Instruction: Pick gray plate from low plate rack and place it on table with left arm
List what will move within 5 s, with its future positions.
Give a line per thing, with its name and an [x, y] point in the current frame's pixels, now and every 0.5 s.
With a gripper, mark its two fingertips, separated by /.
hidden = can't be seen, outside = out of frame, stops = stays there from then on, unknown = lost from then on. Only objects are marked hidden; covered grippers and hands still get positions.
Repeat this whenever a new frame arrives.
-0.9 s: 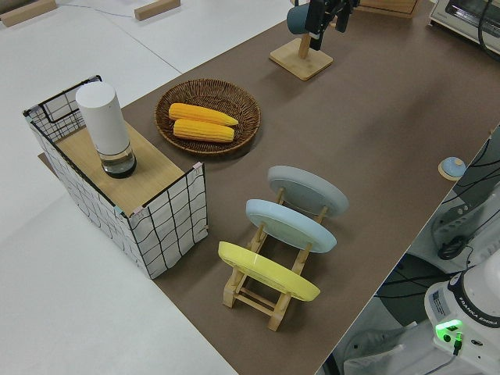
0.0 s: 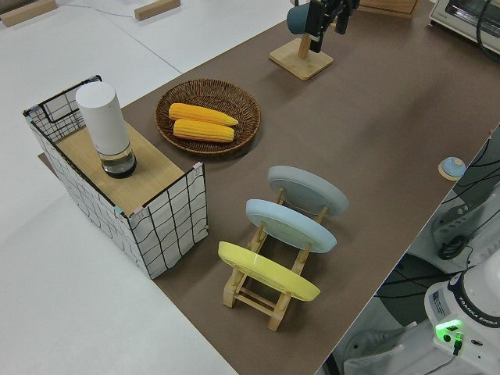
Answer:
gray plate: [308, 191] [308, 191] [308, 191] [308, 191] [308, 191] [308, 191] [308, 191] [308, 191] [308, 191] [314, 179] [321, 165]
black robot gripper: [315, 51]/[341, 32] [323, 62]/[347, 42] [329, 79]/[353, 58] [330, 106]/[351, 82] [314, 132]/[335, 109] [299, 158]/[319, 136] [297, 176]/[317, 153] [297, 185]/[314, 164] [298, 192]/[312, 174] [304, 180]/[315, 166] [312, 164]/[320, 155]

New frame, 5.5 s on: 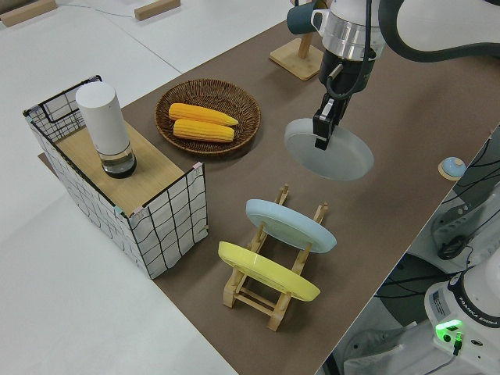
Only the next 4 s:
gray plate: [329, 149] [353, 126] hidden hidden hidden [355, 152] [351, 155] stops
black robot gripper: [320, 148]/[324, 143] [340, 129]/[344, 124] [348, 128]/[351, 123] [348, 135]/[351, 130] [344, 144]/[347, 139] [339, 153]/[342, 148] [329, 161]/[343, 148] [322, 149]/[345, 128] [320, 120]/[346, 94]

